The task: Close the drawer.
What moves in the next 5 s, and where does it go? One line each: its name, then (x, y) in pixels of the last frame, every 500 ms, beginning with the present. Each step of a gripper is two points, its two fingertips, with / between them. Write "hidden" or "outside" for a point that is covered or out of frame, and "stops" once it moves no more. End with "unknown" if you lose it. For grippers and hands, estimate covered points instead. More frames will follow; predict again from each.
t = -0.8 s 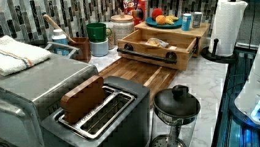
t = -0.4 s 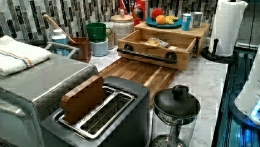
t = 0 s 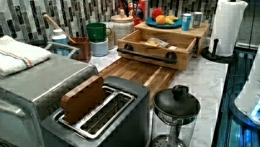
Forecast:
wooden drawer with black handle: (158, 48) (158, 48) (158, 48) (158, 48) (158, 48) (159, 47) (163, 43) (167, 39) (169, 37) stops
black robot gripper: (128, 17)/(135, 15) (119, 28)/(131, 25) (115, 42)/(126, 39) (121, 58)/(123, 56) (136, 71)/(137, 69) (143, 66)/(144, 64) (150, 59)/(151, 58) (156, 52)/(157, 51) (159, 48)/(160, 47) stops

